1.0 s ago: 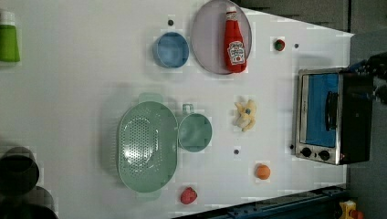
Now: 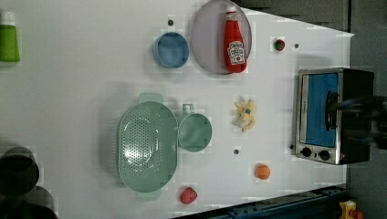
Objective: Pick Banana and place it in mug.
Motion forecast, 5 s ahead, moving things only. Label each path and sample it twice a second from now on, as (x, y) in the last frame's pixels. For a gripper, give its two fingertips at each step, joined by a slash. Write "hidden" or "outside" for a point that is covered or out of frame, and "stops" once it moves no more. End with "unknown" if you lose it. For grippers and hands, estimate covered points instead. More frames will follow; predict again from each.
peeled yellow toy banana: (247, 115) (247, 115) (247, 115) (247, 114) (249, 111) (250, 109) (275, 112) (311, 121) (299, 126) (254, 140) (209, 136)
black robot gripper: (329, 107)/(336, 136) (299, 110)/(309, 131) (269, 113)/(282, 125) (255, 114)/(267, 121) (251, 113)/(261, 118) (248, 112)/(254, 115) (270, 115)/(275, 118) (305, 124)/(310, 126) (291, 130)/(296, 133) (247, 145)/(252, 148) (203, 140)/(208, 143)

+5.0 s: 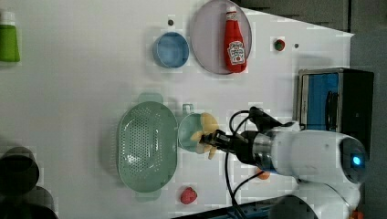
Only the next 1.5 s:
peeled yellow toy banana: (206, 135) (199, 135) (192, 130) (192, 130)
black robot gripper: (200, 139)/(205, 142) (199, 135)/(209, 144) (228, 122)/(245, 143) (295, 101)/(308, 129)

